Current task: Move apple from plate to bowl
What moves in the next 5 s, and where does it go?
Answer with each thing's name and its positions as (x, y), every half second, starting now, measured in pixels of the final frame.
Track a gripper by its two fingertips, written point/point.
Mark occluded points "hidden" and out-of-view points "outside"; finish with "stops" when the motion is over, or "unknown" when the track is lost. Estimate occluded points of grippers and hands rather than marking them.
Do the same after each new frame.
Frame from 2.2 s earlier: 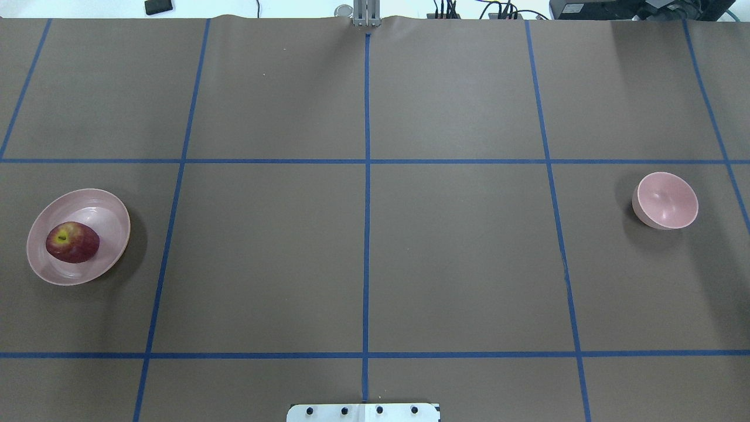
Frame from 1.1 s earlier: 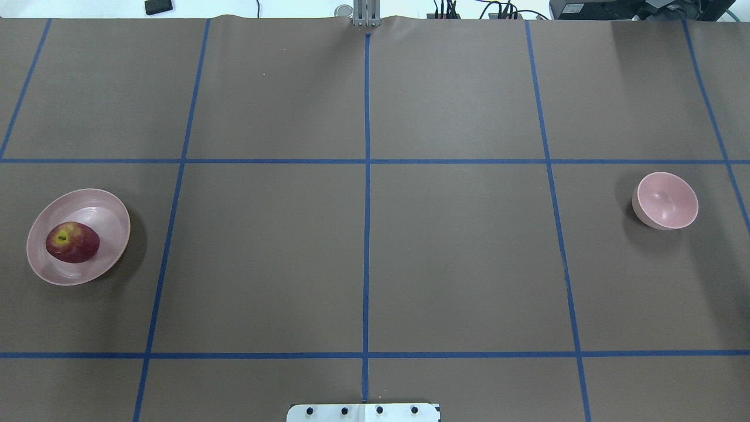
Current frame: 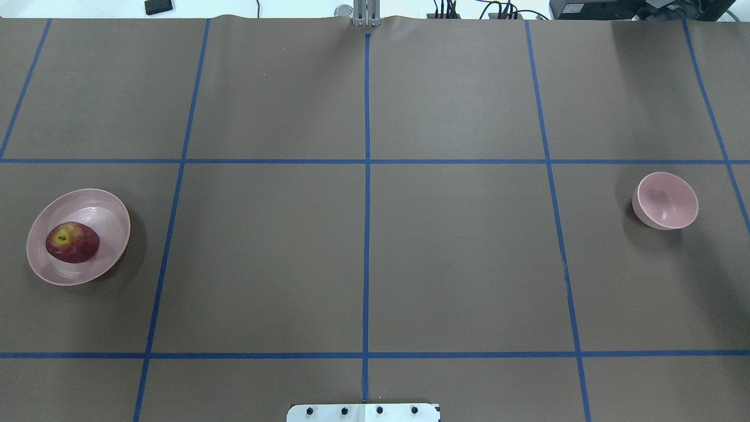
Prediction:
small pink bowl: (666, 200) (666, 200) (666, 200) (664, 203) (660, 207) (637, 186) (598, 148) (575, 126) (565, 115) (551, 109) (528, 108)
robot's left gripper: outside outside outside outside/(1, 138) outside/(25, 152) (13, 178)/(59, 176) (30, 197)/(76, 196) (43, 212)/(89, 211) (47, 224)/(92, 224) (50, 231)/(95, 232) (53, 236)/(97, 237)
robot's right gripper: outside (703, 169)/(737, 159) (679, 192)/(712, 183) (675, 207)/(705, 198) (676, 207)/(682, 206) (655, 187)/(656, 187) (618, 156)/(619, 157) (594, 136)/(595, 137) (587, 130)/(588, 130) (575, 122)/(577, 123) (547, 124)/(549, 125)

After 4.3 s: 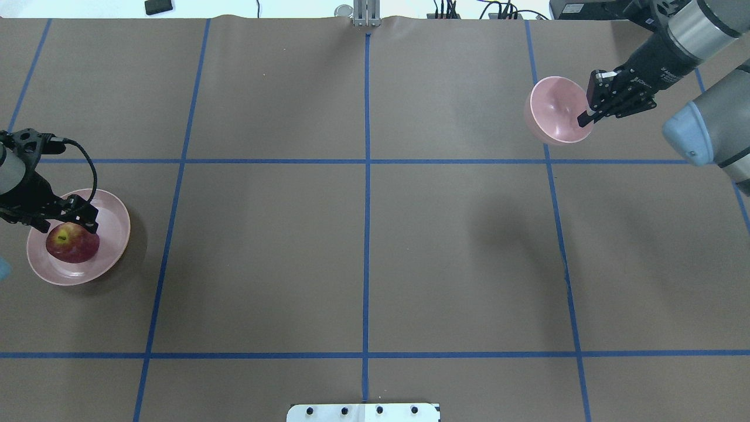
red apple: (73, 241) (73, 242) (74, 242) (82, 235) (99, 217) (127, 188) (143, 176) (172, 160) (220, 171) (287, 169) (342, 167)
small pink bowl: (559, 110) (537, 107) (511, 111) (471, 125) (427, 138) (382, 152) (364, 175) stops
robot's left gripper: (49, 228)/(94, 229) (52, 235)/(97, 236) (57, 238)/(96, 239) (59, 241)/(97, 240) (80, 211)/(121, 209) (111, 183)/(153, 178) (122, 175)/(165, 169) (149, 160)/(192, 151) (198, 172)/(240, 161) (280, 176)/(318, 161) (326, 170)/(361, 156)
robot's right gripper: (579, 125)/(581, 125) (557, 122)/(559, 123) (533, 126)/(534, 127) (504, 137)/(506, 138) (452, 151)/(454, 152) (406, 159)/(407, 160) (391, 182)/(393, 182) (392, 185)/(395, 186) (386, 147)/(420, 151) (448, 102)/(490, 108) (531, 93)/(574, 92)

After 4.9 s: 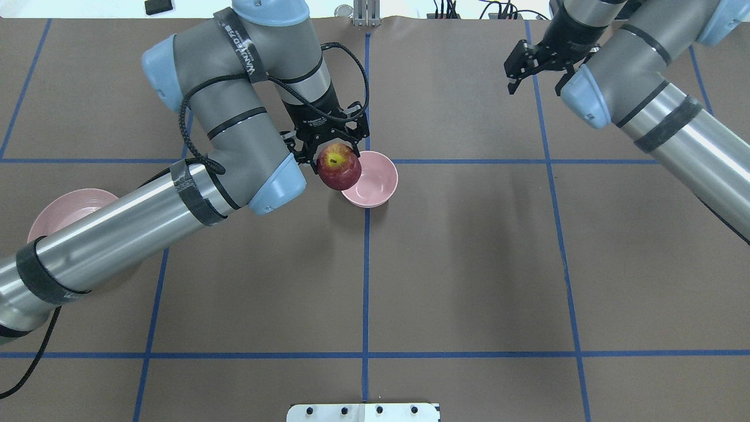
red apple: (339, 166) (351, 171) (363, 175) (372, 179) stops
robot's left gripper: (318, 170)/(354, 155) (345, 175)/(379, 162) (354, 173)/(387, 161) (352, 181)/(386, 169) (332, 164)/(374, 152) (225, 137)/(273, 134) (51, 120)/(106, 130) outside outside outside outside
robot's right gripper: (511, 92)/(554, 94) (566, 94)/(609, 93) (582, 90)/(626, 89) (594, 83)/(639, 82) (614, 84)/(662, 82) (697, 99)/(745, 87) outside outside outside outside outside

